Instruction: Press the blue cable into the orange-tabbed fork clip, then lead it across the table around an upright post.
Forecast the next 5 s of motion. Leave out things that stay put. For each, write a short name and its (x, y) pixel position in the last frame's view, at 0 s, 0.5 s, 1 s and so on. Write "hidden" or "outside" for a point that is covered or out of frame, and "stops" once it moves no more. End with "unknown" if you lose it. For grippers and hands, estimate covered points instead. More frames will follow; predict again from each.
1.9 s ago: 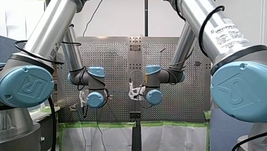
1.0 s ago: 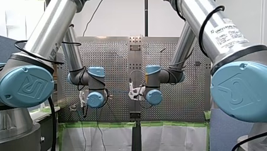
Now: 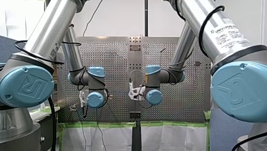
blue cable: (98, 121) (98, 121) (98, 121) (98, 121) (98, 121) (98, 121) (97, 121) (97, 120) (97, 119) (96, 121) (93, 124)
robot's left gripper: (105, 92) (105, 92) (105, 92) (105, 92) (105, 92) (105, 92) (105, 93) (106, 96) (106, 93) (105, 87) (98, 97)
robot's right gripper: (143, 89) (143, 89) (143, 89) (143, 89) (143, 89) (143, 89) (143, 89) (144, 98) (144, 97) (137, 92) (135, 98)

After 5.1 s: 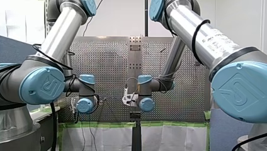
robot's left gripper: (96, 98) (92, 102) (95, 104) (96, 105) (97, 107) (95, 107) (95, 103) (95, 102) (94, 105) (95, 103) (96, 102)
robot's right gripper: (135, 97) (137, 102) (136, 103) (137, 102) (138, 102) (136, 103) (136, 103) (136, 104) (137, 104) (137, 104) (140, 103)

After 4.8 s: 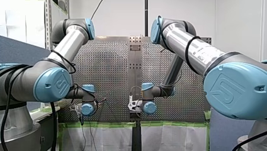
blue cable: (93, 125) (91, 123) (90, 122) (91, 121) (91, 120) (92, 119) (91, 118) (91, 118) (91, 118) (91, 117) (92, 116)
robot's left gripper: (95, 102) (94, 102) (92, 103) (92, 105) (92, 103) (92, 99) (91, 100) (90, 107) (94, 102) (98, 97) (98, 97)
robot's right gripper: (139, 103) (142, 107) (145, 105) (149, 102) (150, 101) (153, 100) (154, 100) (154, 100) stops

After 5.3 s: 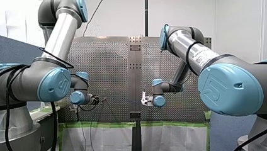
robot's left gripper: (97, 101) (98, 102) (99, 102) (98, 102) (103, 102) (107, 98) (109, 99) stops

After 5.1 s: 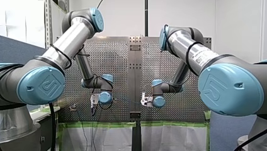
blue cable: (97, 117) (98, 113) (99, 109) (101, 103) (103, 98) (104, 95) (106, 93) (108, 94) (111, 95) stops
robot's left gripper: (110, 99) (114, 92) (114, 83) (113, 68) (113, 51) (116, 35) (126, 40) (135, 43) (144, 47) (149, 53) (150, 44)
robot's right gripper: (152, 101) (151, 92) (148, 80) (147, 67) (148, 47) (155, 31) (165, 17) (176, 24) (179, 29) (182, 38) (186, 41)

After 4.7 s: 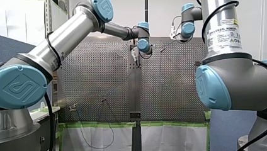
blue cable: (112, 98) (112, 94) (113, 94) (113, 96) (114, 98) (118, 95) (121, 92) (125, 90) (130, 89) (133, 88) (136, 88)
robot's left gripper: (150, 50) (151, 39) (152, 41) (152, 48) (153, 56) (153, 60) (152, 60) (151, 60) (150, 61) (150, 61) (149, 64)
robot's right gripper: (184, 39) (187, 42) (186, 48) (186, 53) (185, 65) (186, 79) (190, 91) (195, 101) (205, 111) (206, 120) (203, 119)

